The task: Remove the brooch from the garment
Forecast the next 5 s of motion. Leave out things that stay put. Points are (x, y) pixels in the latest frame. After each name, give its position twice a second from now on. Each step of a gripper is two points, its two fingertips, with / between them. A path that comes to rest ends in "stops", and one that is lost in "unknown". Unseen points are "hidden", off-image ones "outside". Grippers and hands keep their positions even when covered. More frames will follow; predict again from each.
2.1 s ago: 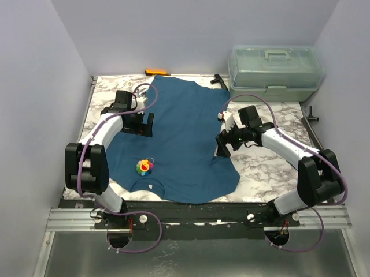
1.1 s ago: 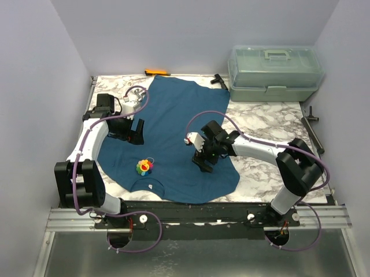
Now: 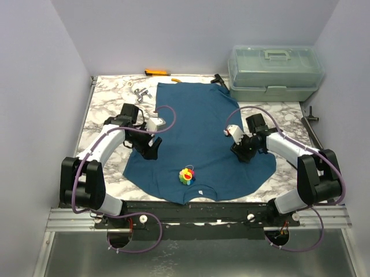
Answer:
multicolored flower brooch: (187, 176) (187, 176) (187, 176) (187, 176) (187, 174) (188, 171) (188, 167) hidden hidden (189, 159) (190, 160)
robot's left gripper: (150, 147)/(158, 158) (175, 156)/(174, 169) (177, 163)/(173, 176) (182, 165)/(179, 178) (187, 184)/(181, 192) (189, 177)/(184, 184) (189, 171)/(186, 176) (190, 162)/(188, 168) (188, 162)/(188, 162) (189, 157)/(189, 157) (190, 157)/(190, 157)
robot's right gripper: (239, 160)/(244, 152) (222, 154)/(228, 146) (216, 157)/(222, 151) (212, 158)/(217, 152) (211, 158)/(216, 152) (211, 158)/(215, 152) (210, 158)/(215, 152) (210, 159)/(214, 153) (210, 160)/(214, 153) (203, 157)/(207, 149) (192, 164)/(194, 154)

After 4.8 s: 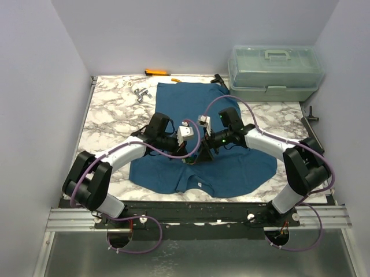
robot's left gripper: (189, 157)/(189, 157) (190, 157)/(190, 157) (183, 147)/(185, 157) (179, 155)/(180, 166) (180, 163)/(180, 173) (184, 169)/(184, 170) (187, 166)/(187, 167) (180, 146)/(185, 155) (177, 151)/(181, 164) (180, 151)/(184, 164) (184, 152)/(186, 160)
robot's right gripper: (195, 161)/(197, 152) (192, 163)/(193, 159) (194, 162)/(194, 162) (194, 163)/(194, 163) (195, 161)/(195, 161) (192, 161)/(193, 160) (193, 159)/(193, 159) (192, 162)/(192, 162) (192, 163)/(192, 163) (190, 158)/(190, 158) (191, 158)/(191, 158)

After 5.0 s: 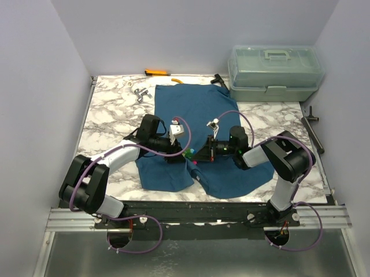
robot's left gripper: (184, 152)/(186, 160) (188, 156)/(189, 163) (188, 160)/(188, 162) (189, 157)/(189, 159) (188, 155)/(189, 158) (176, 147)/(178, 155) (177, 148)/(178, 154) (182, 151)/(182, 156) (181, 151)/(182, 154) (178, 150)/(179, 159) (178, 147)/(179, 158)

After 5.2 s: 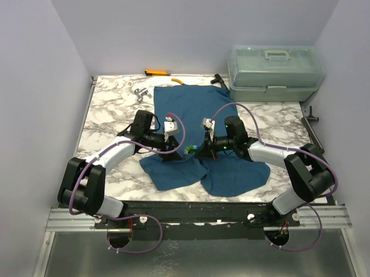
multicolored flower brooch: (192, 151) (192, 152) (192, 152) (192, 152) (192, 153) (191, 154) (191, 154) (190, 154) (191, 154) (191, 156) (189, 159)
robot's left gripper: (181, 147)/(182, 158) (183, 150)/(184, 158) (187, 154)/(187, 160) (189, 158)/(189, 160) (186, 152)/(186, 161) (184, 155)/(184, 160) (187, 156)/(187, 160) (184, 155)/(185, 163) (186, 153)/(187, 161) (181, 151)/(180, 166) (171, 142)/(166, 164)
robot's right gripper: (195, 155)/(195, 155) (194, 156)/(194, 156) (194, 157)/(194, 157) (194, 158)/(194, 157) (193, 158)/(194, 158) (193, 159)/(193, 159) (193, 159)/(193, 159) (193, 159)/(193, 159) (193, 160)/(193, 159) (193, 161)/(193, 160) (193, 165)/(193, 165)

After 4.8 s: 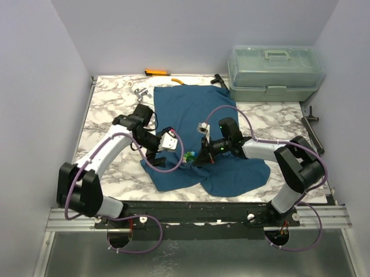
multicolored flower brooch: (190, 158) (189, 161) (190, 160) hidden hidden (191, 159) (190, 158) (189, 153) (189, 150) (190, 148) (192, 146)
robot's left gripper: (172, 147)/(167, 167) (182, 150)/(174, 171) (191, 151)/(183, 171) (192, 155)/(188, 168) (191, 161)/(189, 167) (190, 159)/(189, 165) (175, 142)/(177, 151) (176, 153)/(179, 156) (179, 149)/(181, 152) (180, 147)/(183, 151) (189, 150)/(190, 151)
robot's right gripper: (193, 163)/(193, 163) (193, 167)/(193, 167) (193, 167)/(193, 167) (193, 168)/(193, 168) (194, 168)/(194, 168) (194, 167)/(194, 167) (193, 166)/(193, 165) (190, 160)/(190, 160) (190, 159)/(190, 159) (191, 157)/(191, 157) (192, 155)/(192, 155)

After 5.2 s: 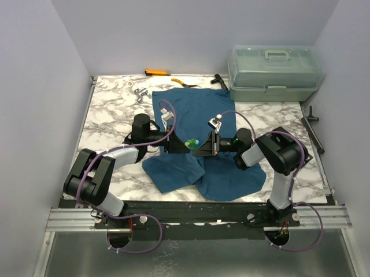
multicolored flower brooch: (193, 145) (194, 147) (197, 154) (198, 160) (197, 161) (197, 161) (195, 152) (196, 150) (198, 147) stops
robot's left gripper: (190, 149)/(190, 150) (189, 153)/(189, 153) (193, 158)/(193, 159) (193, 163)/(193, 164) (193, 164)/(193, 165) (188, 155)/(189, 158) (183, 145)/(185, 148) (187, 146)/(188, 150) (186, 146)/(187, 151) (194, 150)/(195, 152) (195, 149)/(195, 149)
robot's right gripper: (192, 154)/(192, 154) (206, 144)/(205, 142) (203, 149)/(204, 143) (199, 161)/(199, 156) (195, 163)/(195, 160) (195, 161)/(195, 161) (194, 151)/(194, 151) (196, 149)/(196, 149) stops

